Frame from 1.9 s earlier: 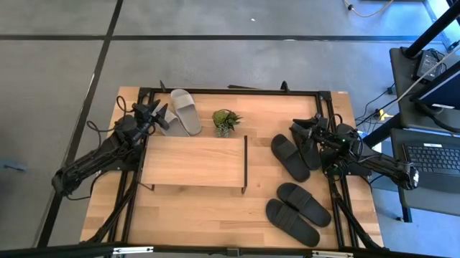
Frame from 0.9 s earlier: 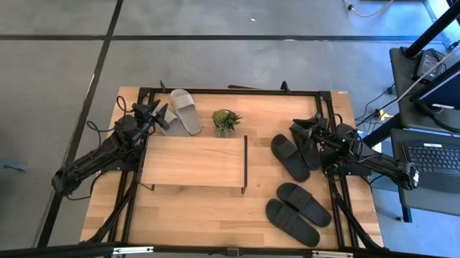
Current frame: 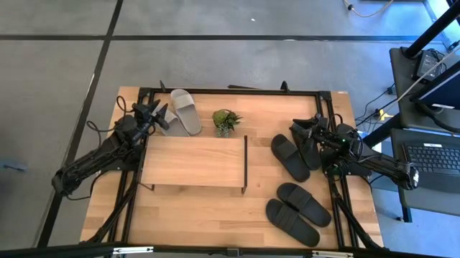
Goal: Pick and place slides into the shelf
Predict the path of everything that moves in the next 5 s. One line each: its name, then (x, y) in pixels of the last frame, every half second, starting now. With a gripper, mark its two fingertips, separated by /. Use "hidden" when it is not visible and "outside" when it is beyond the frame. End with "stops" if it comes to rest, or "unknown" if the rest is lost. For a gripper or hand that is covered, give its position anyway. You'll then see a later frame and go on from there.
black slide sandal: (306, 146) (306, 146) (306, 146) (306, 146) (306, 146) (306, 146) (306, 146) (306, 146) (307, 145) (307, 143) (291, 128)
robot's right gripper: (289, 128)/(292, 120) (289, 128)/(292, 121) (290, 129)/(293, 121) (290, 125)/(293, 116) (294, 140)/(297, 130) (301, 150)/(302, 140) (304, 147)/(304, 137) (306, 144)/(306, 135) (307, 140)/(307, 138) (312, 136)/(312, 135) (292, 133)/(292, 132)

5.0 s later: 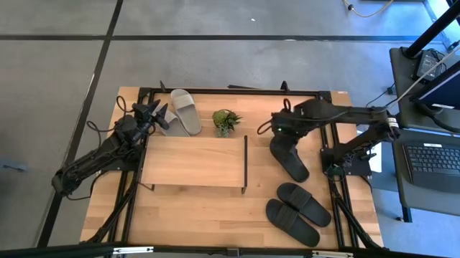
black slide sandal: (291, 128) (266, 144) (245, 152) (233, 150) (226, 150) (224, 150) (222, 152) (221, 155) (218, 156) stops
robot's right gripper: (292, 133)/(292, 132) (267, 139)/(267, 138) (243, 147)/(244, 146) (233, 139)/(233, 138) (228, 138)/(228, 138) (226, 138)/(226, 137) (222, 147)/(224, 141) (220, 148)/(224, 140) (217, 154)/(221, 142) (219, 151)/(223, 138) (236, 148)/(238, 135)

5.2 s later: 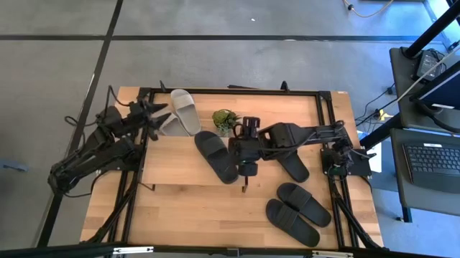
black slide sandal: (216, 157) (216, 157) (216, 157) (216, 157) (216, 157) (221, 157) (225, 156) (225, 156) (226, 156) (233, 157) (235, 158)
wooden shelf with black legs: (195, 161) (195, 161) (195, 161) (195, 161) (195, 161) (198, 161) (201, 161) (201, 161) (203, 161) (208, 161) (208, 161)
robot's left gripper: (169, 106)/(172, 114) (181, 115)/(182, 124) (182, 127)/(182, 136) (181, 130)/(182, 139) (193, 141)/(194, 150) (202, 134)/(204, 143) (208, 130)/(210, 139) (206, 134)/(208, 143) (210, 141)/(211, 150) (220, 141)/(220, 150) (223, 142)/(223, 151)
robot's right gripper: (237, 151)/(238, 137) (221, 162)/(217, 149) (220, 138)/(214, 125) (241, 122)/(237, 111) (271, 135)/(269, 124) (277, 141)/(275, 130) (277, 142)/(275, 131) (277, 143)/(275, 133) (277, 144)/(275, 133) (275, 147)/(273, 136) (266, 160)/(264, 150)

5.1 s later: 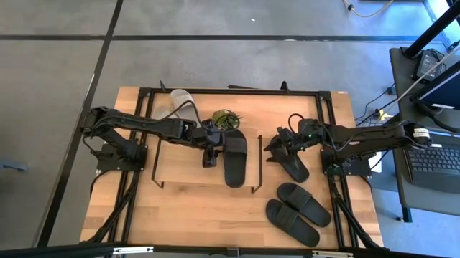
black slide sandal: (235, 158) (236, 158) (237, 158) (240, 158) (244, 159) (245, 159) stops
robot's left gripper: (223, 142)/(223, 151) (223, 142)/(223, 151) (225, 143)/(225, 153) (229, 146)/(228, 156) (232, 146)/(232, 156) (234, 148)/(234, 158) (234, 159)/(233, 169) (237, 167)/(236, 177) (237, 167)/(236, 176) (228, 150)/(228, 160) (211, 129)/(213, 139)
robot's right gripper: (266, 161)/(263, 151) (265, 161)/(263, 151) (265, 161)/(263, 151) (265, 161)/(263, 151) (265, 161)/(263, 151) (263, 163)/(261, 153) (263, 163)/(261, 154) (263, 163)/(261, 154) (263, 163)/(261, 154) (268, 163)/(266, 154) (281, 161)/(283, 153)

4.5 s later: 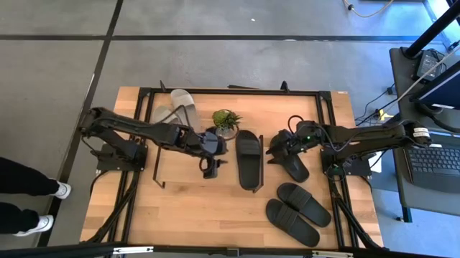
black slide sandal: (289, 158) (289, 158) (289, 158) (289, 158) (289, 158) (289, 158) (289, 158) (285, 155) (272, 150) (236, 146) (222, 147)
robot's left gripper: (228, 150)/(228, 160) (211, 129)/(213, 139) (193, 124)/(196, 133) (184, 120)/(188, 129) (185, 120)/(188, 129) (185, 120)/(188, 130) (185, 120)/(188, 130) (185, 120)/(188, 130) (185, 120)/(188, 130) (187, 125)/(190, 135) (190, 122)/(192, 133)
robot's right gripper: (268, 163)/(266, 154) (281, 161)/(283, 153) (287, 154)/(289, 143) (291, 161)/(293, 150) (291, 161)/(292, 150) (289, 161)/(289, 150) (289, 153)/(288, 147) (298, 148)/(298, 147) (281, 136)/(282, 135) (235, 131)/(235, 130) (226, 132)/(226, 132)

